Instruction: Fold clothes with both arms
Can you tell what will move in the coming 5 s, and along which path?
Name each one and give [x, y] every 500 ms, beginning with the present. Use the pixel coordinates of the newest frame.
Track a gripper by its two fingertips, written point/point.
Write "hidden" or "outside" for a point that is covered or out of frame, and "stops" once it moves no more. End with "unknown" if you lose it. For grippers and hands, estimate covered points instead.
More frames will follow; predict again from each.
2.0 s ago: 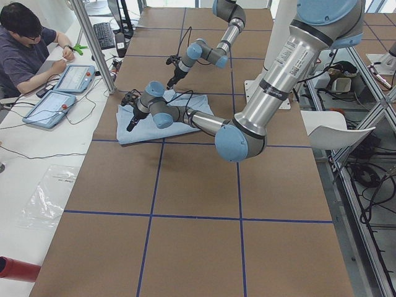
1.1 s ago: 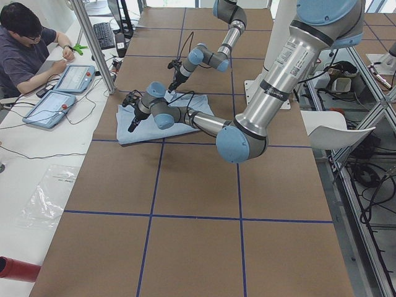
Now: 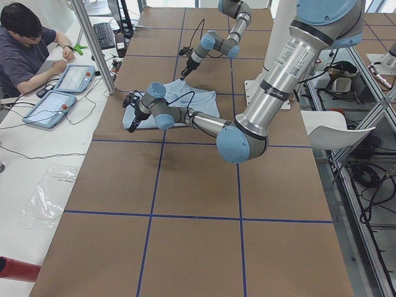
light blue shirt: [172, 106] [176, 99] [179, 93] stops
robot's right gripper: [181, 81]/[181, 81] [191, 71]/[191, 71] [191, 71]/[192, 70] [186, 68]/[188, 64] [182, 75]/[185, 65] [184, 89]/[186, 77] [186, 94]/[187, 82] [186, 95]/[187, 83] [186, 95]/[187, 83] [187, 94]/[187, 81] [186, 91]/[186, 78]

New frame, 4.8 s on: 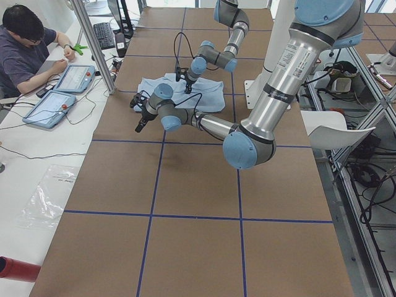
robot's left gripper: [137, 131]/[145, 120] [138, 132]/[145, 121] [138, 133]/[146, 122] [138, 133]/[146, 122] [141, 130]/[148, 118] [171, 117]/[176, 104] [205, 108]/[207, 95] [215, 112]/[216, 100] [216, 114]/[217, 103] [219, 112]/[219, 106] [219, 109]/[219, 109]
robot's right gripper: [187, 92]/[187, 80] [186, 87]/[186, 75] [188, 77]/[187, 65] [190, 64]/[188, 52] [189, 65]/[188, 54] [196, 61]/[197, 55] [199, 62]/[201, 58] [200, 63]/[201, 59] stops

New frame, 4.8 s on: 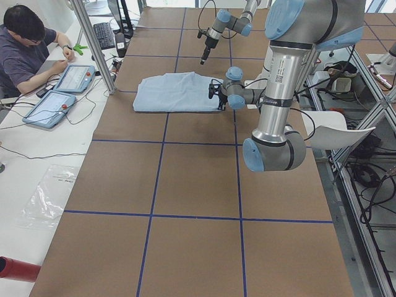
robot's right gripper: [201, 65]/[202, 60] [202, 66]/[205, 62] [210, 74]/[216, 70] [218, 80]/[225, 77] [218, 84]/[224, 81] [217, 86]/[224, 83] [217, 86]/[223, 84] [217, 86]/[222, 85] [216, 88]/[221, 86] [217, 87]/[218, 87] [216, 86]/[217, 86]

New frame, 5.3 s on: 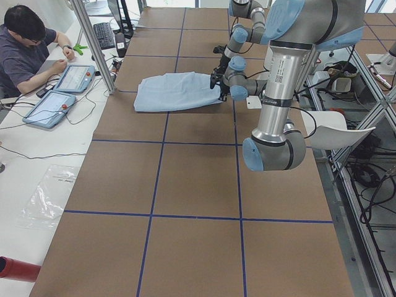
light blue shirt: [179, 92] [189, 90] [200, 89] [201, 90] [199, 90] [198, 90] [196, 90] stops
robot's left gripper: [220, 99]/[220, 99] [231, 80]/[231, 80] [232, 70]/[232, 70] [206, 79]/[206, 79] [181, 91]/[181, 91] [173, 101]/[173, 101] [172, 103]/[172, 101] [174, 102]/[177, 92] [176, 107]/[179, 98] [165, 107]/[168, 98] [156, 105]/[159, 95]
robot's right gripper: [216, 81]/[217, 81] [229, 59]/[229, 59] [227, 54]/[227, 54] [210, 62]/[210, 62] [194, 72]/[194, 72] [185, 80]/[185, 80] [182, 81]/[184, 80] [178, 73]/[184, 69] [181, 66]/[186, 61] [182, 67]/[187, 62] [183, 72]/[187, 67]

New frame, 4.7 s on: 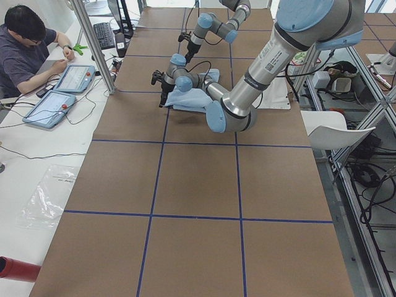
robot's right gripper: [183, 69]/[188, 63] [181, 76]/[185, 71] [177, 84]/[179, 79] [176, 84]/[177, 79] [176, 84]/[177, 79] [176, 83]/[177, 81] [175, 80]/[175, 80] [174, 77]/[174, 77] [175, 78]/[175, 76] [178, 80]/[179, 76] [180, 82]/[181, 78]

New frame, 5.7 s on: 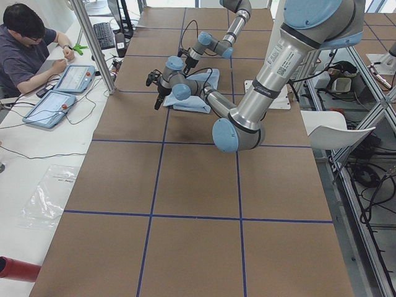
robot's left gripper: [157, 109]/[162, 99] [156, 109]/[161, 99] [157, 109]/[161, 99] [159, 107]/[164, 96] [169, 104]/[175, 93] [162, 124]/[173, 114] [161, 169]/[171, 154] [161, 200]/[169, 181] [172, 212]/[178, 191] [174, 219]/[180, 197] [176, 222]/[181, 200]
robot's right gripper: [180, 82]/[181, 80] [181, 78]/[181, 78] [181, 78]/[181, 77] [179, 71]/[182, 65] [179, 45]/[180, 37] [181, 21]/[180, 14] [194, 11]/[193, 4] [205, 5]/outside stops

